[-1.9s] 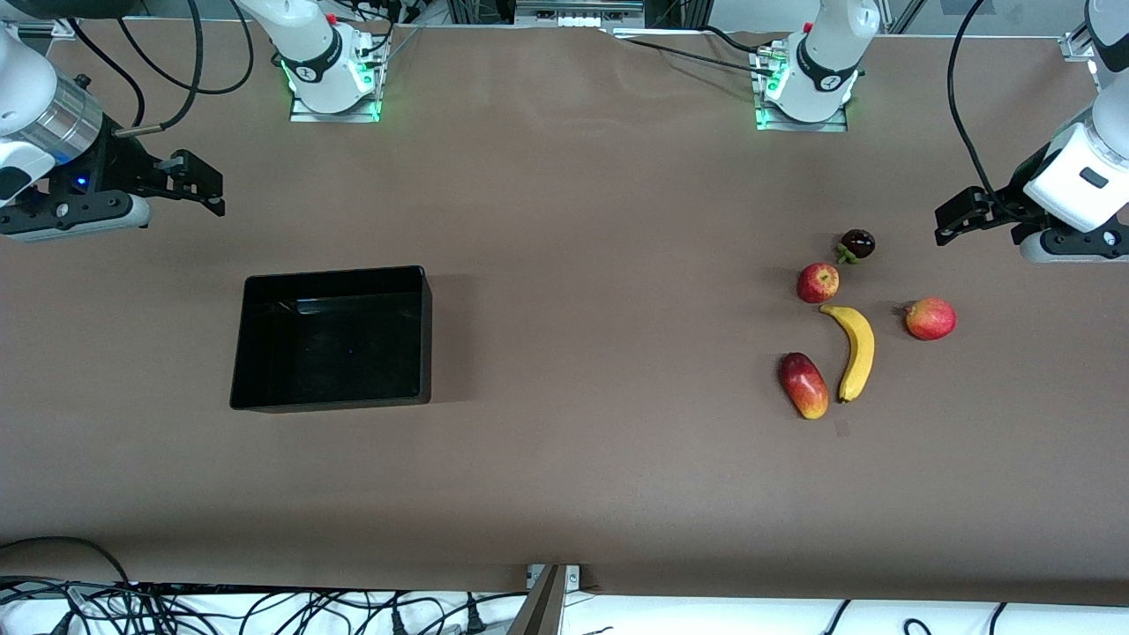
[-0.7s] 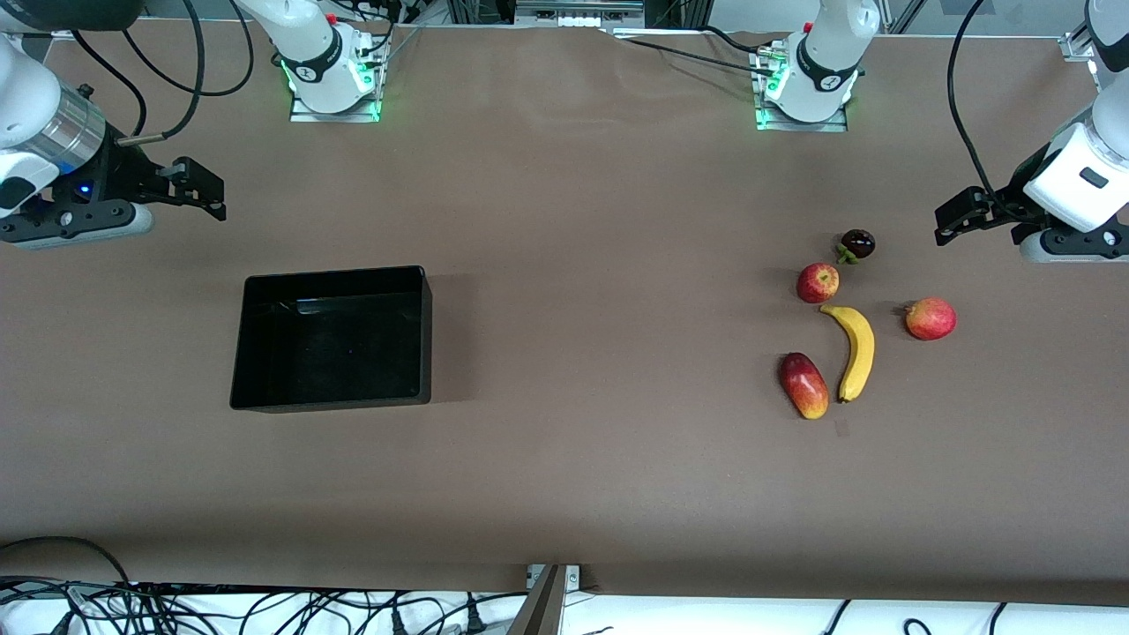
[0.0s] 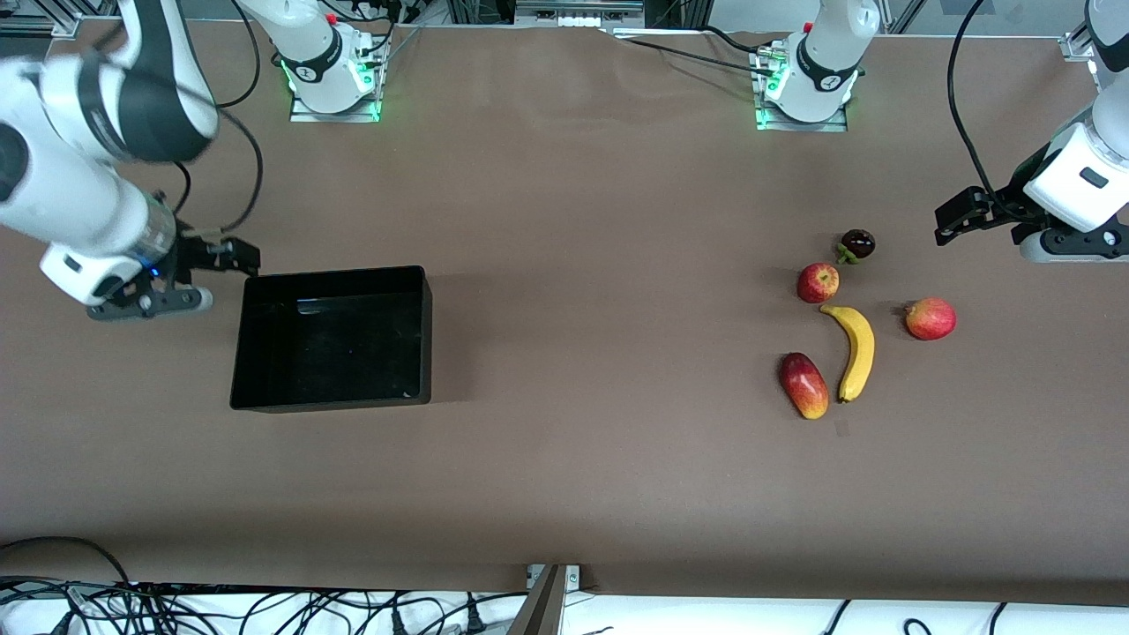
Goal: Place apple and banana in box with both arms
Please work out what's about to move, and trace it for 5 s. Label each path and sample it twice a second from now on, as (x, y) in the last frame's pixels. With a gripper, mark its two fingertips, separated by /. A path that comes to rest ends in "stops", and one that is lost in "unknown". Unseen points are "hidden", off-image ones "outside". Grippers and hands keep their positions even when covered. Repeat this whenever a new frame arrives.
black box: (332, 339) (332, 339) (332, 339) (332, 342) (376, 358) (505, 341) (620, 323) (645, 321) stops
robot's left gripper: (940, 239)/(1010, 238) (940, 239)/(1010, 238) (940, 239)/(1010, 238) (940, 239)/(1010, 238) (940, 239)/(1010, 238) (940, 239)/(1010, 238) (939, 238)/(1010, 237) (912, 221)/(978, 221) (844, 257)/(900, 260) (808, 275)/(856, 279) (792, 281)/(837, 287)
robot's right gripper: (191, 279)/(251, 272) (210, 317)/(262, 316) (224, 327)/(267, 327) (249, 329)/(254, 329) (277, 349)/(280, 349) (410, 332)/(413, 331) (537, 300)/(540, 300) (557, 303)/(560, 303) (557, 303)/(564, 303) (522, 316)/(567, 318) (377, 308)/(438, 310)

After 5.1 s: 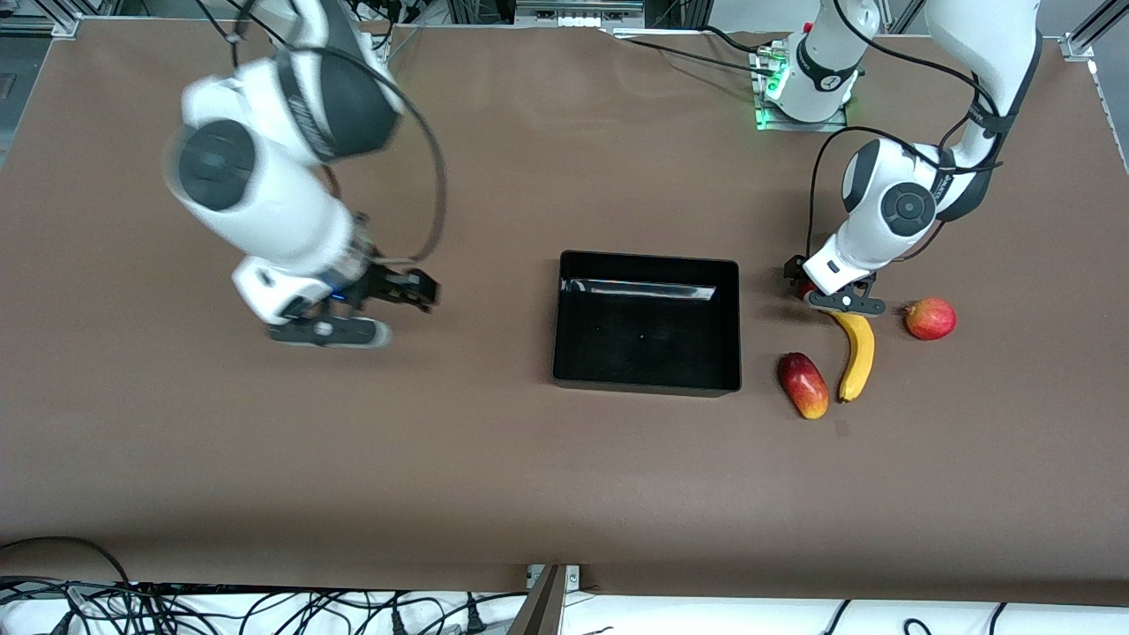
red apple: (817, 282) (817, 282) hidden hidden hidden hidden (681, 298) stops
yellow banana: (854, 349) (854, 349) (854, 349) (854, 349) (854, 349) (854, 349) (854, 349) (854, 349) (854, 349) (855, 348) (799, 332)
robot's left gripper: (793, 281)/(837, 287) (804, 284)/(835, 288) (798, 274)/(835, 279) (690, 291)/(724, 292) (671, 303)/(702, 304) (661, 303)/(699, 304) (702, 298)/(754, 294) (846, 326)/(901, 335) (833, 348)/(878, 360) (855, 351)/(872, 357) (867, 340)/(884, 347)
robot's right gripper: (364, 303)/(425, 306) (243, 248)/(306, 247) (190, 233)/(254, 233) (139, 213)/(205, 212) (125, 217)/(195, 216) (122, 227)/(193, 227) (128, 237)/(199, 236) stops

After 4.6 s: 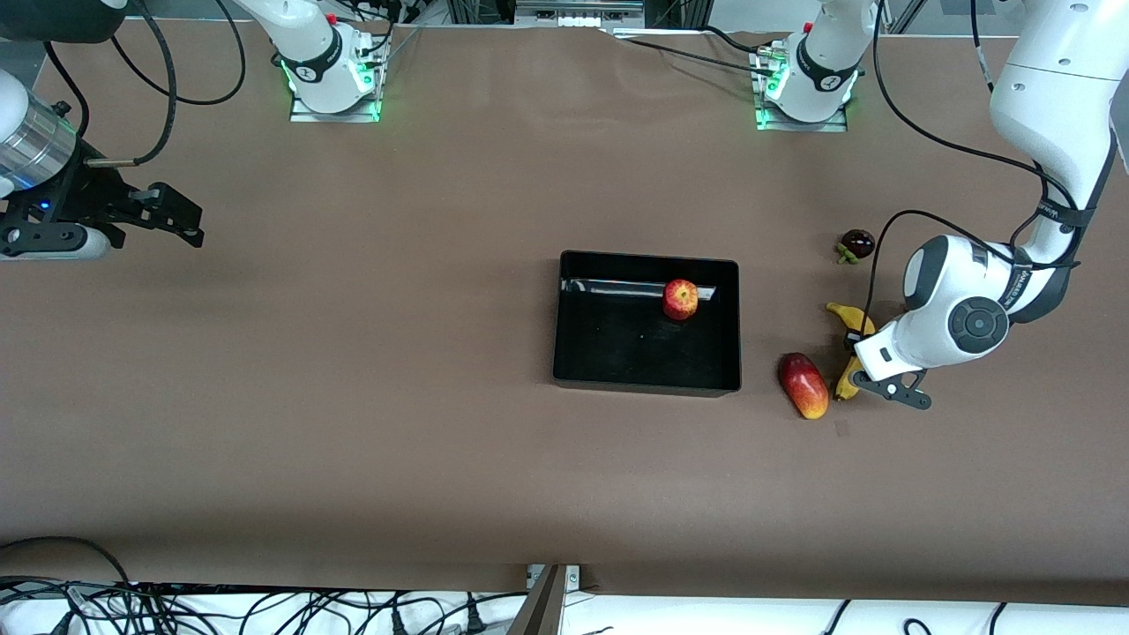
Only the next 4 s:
yellow banana: (856, 347) (787, 329) (719, 310) (639, 303) (624, 311) stops
robot's left gripper: (855, 351)/(872, 357) (861, 336)/(879, 342) (745, 308)/(765, 313) (636, 301)/(653, 304) (624, 312)/(640, 314) (620, 322)/(663, 326) (725, 316)/(783, 313) (808, 287)/(872, 291) (918, 236)/(989, 244)

